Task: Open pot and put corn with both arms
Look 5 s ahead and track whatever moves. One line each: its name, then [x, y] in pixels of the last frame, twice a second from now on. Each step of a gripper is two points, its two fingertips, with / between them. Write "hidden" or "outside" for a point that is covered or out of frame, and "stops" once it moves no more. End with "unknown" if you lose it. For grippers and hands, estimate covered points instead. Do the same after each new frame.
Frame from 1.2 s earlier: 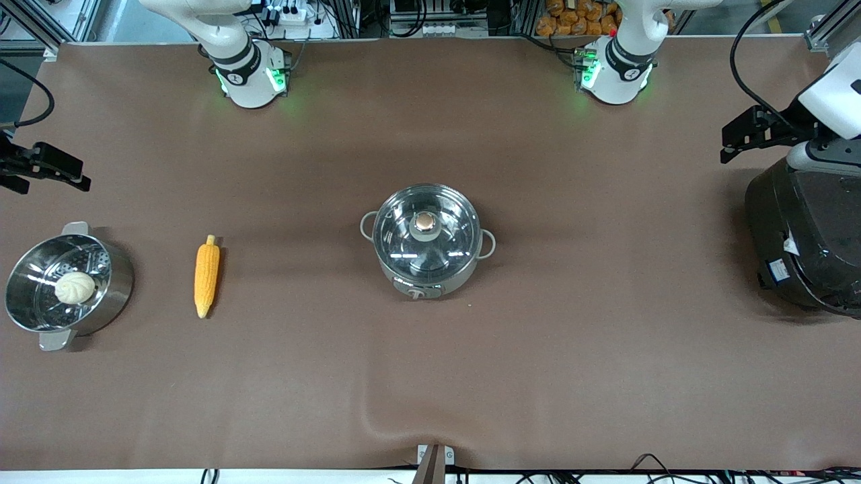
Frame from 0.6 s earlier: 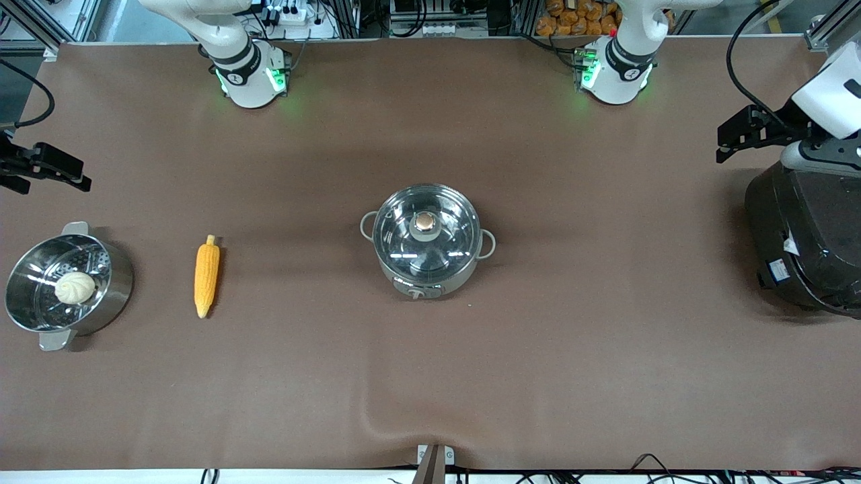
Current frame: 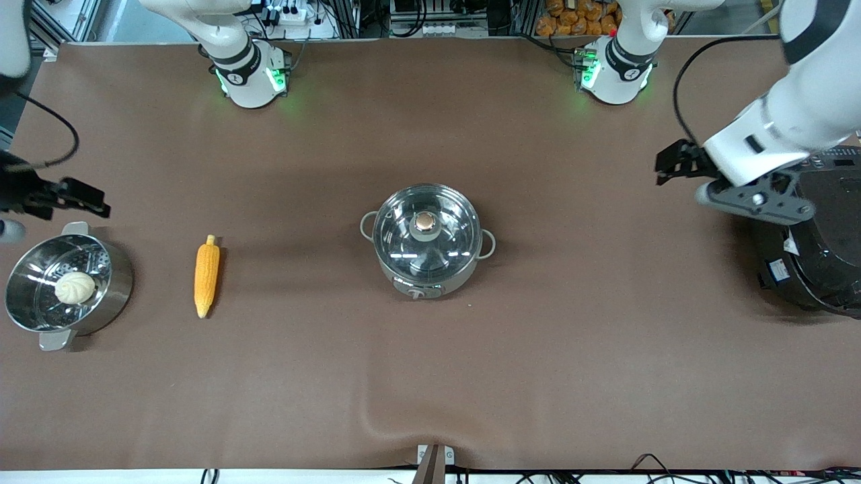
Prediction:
yellow corn cob: [206, 276] [206, 276] [206, 276] [206, 276] [206, 276] [206, 276] [201, 273] [262, 254] [328, 234] [395, 214] [425, 216]
glass pot lid with knob: [426, 231] [426, 231] [426, 231] [426, 231] [426, 231] [426, 231] [426, 231] [482, 250] [542, 271] [603, 292] [597, 299]
robot's left gripper: [657, 183]/[711, 195] [559, 218]/[609, 224] [451, 214]/[495, 215] [409, 208]/[450, 209] [407, 219]/[447, 221] [406, 223]/[439, 221] [412, 224]/[433, 222] [423, 221]/[446, 217] [547, 276]/[568, 265] [602, 293]/[621, 281] [590, 296]/[607, 286]
robot's right gripper: [57, 217]/[109, 215] [133, 246]/[177, 243] [181, 258]/[218, 255] [185, 263]/[222, 261] [187, 274]/[222, 272] [192, 275]/[223, 273] [193, 275]/[209, 274] [189, 268]/[204, 265] [251, 256]/[267, 252] [386, 208]/[402, 207] [417, 218]/[431, 218]

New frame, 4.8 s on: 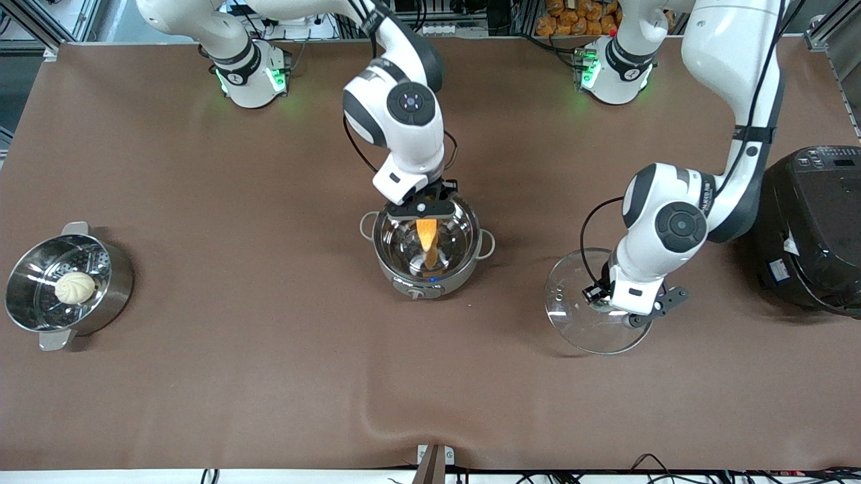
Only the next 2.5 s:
yellow corn cob: [426, 210] [424, 226] [422, 235] stops
robot's left gripper: [592, 299]/[609, 289] [587, 294]/[605, 284] [587, 298]/[621, 282] [640, 264]/[685, 252] [672, 201]/[726, 194] [718, 164]/[778, 167]
robot's right gripper: [418, 207]/[432, 207] [415, 225]/[431, 225] [406, 226]/[440, 227] [310, 236]/[354, 244] [152, 234]/[200, 235] [90, 211]/[142, 214]

